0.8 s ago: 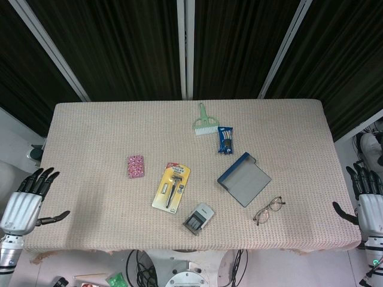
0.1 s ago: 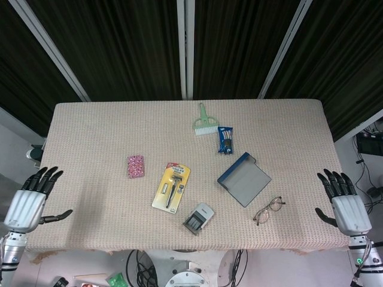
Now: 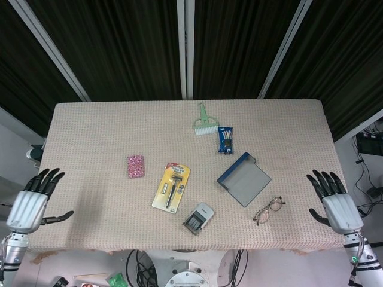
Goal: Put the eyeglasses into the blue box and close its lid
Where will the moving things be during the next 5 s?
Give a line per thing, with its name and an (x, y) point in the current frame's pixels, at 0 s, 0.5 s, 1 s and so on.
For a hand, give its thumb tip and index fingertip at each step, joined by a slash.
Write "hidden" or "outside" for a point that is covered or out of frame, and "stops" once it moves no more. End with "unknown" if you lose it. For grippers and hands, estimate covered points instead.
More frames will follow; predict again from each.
thin-framed eyeglasses: (269, 210) (269, 210) (269, 210) (269, 210) (268, 210) (266, 210) (263, 200) (250, 182) (240, 175) stops
left robot hand: (74, 212)/(65, 173) (73, 212)/(64, 173) (72, 213)/(63, 174) (71, 213)/(62, 175) (70, 213)/(62, 175) (70, 213)/(61, 175) (69, 213)/(61, 175) (67, 214)/(59, 176) (65, 213)/(56, 175) stops
right robot hand: (309, 209)/(307, 175) (286, 210)/(277, 184) (267, 209)/(254, 193) (265, 208)/(258, 200) (264, 207)/(261, 204) (262, 206)/(260, 204) (261, 197)/(258, 194) (249, 181)/(247, 178) (241, 175)/(238, 172) (239, 175)/(235, 170) (251, 185)/(238, 168)

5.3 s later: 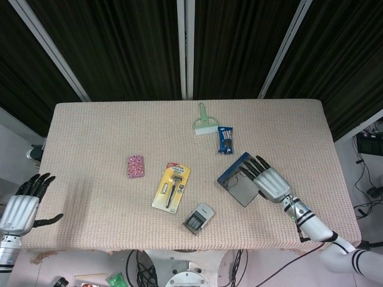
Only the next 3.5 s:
thin-framed eyeglasses: (239, 173) (239, 173) (239, 173) (236, 168) (238, 170) (247, 180) hidden hidden
blue box with grey lining: (244, 179) (244, 179) (244, 179) (239, 173) (239, 172) (250, 181) (256, 190) (248, 189)
right robot hand: (259, 191)/(239, 167) (262, 199)/(241, 173) (253, 196)/(237, 177) (245, 190)/(237, 180) (246, 185)/(242, 179) (260, 186)/(256, 181) (261, 191)/(254, 176) (253, 192)/(241, 178)

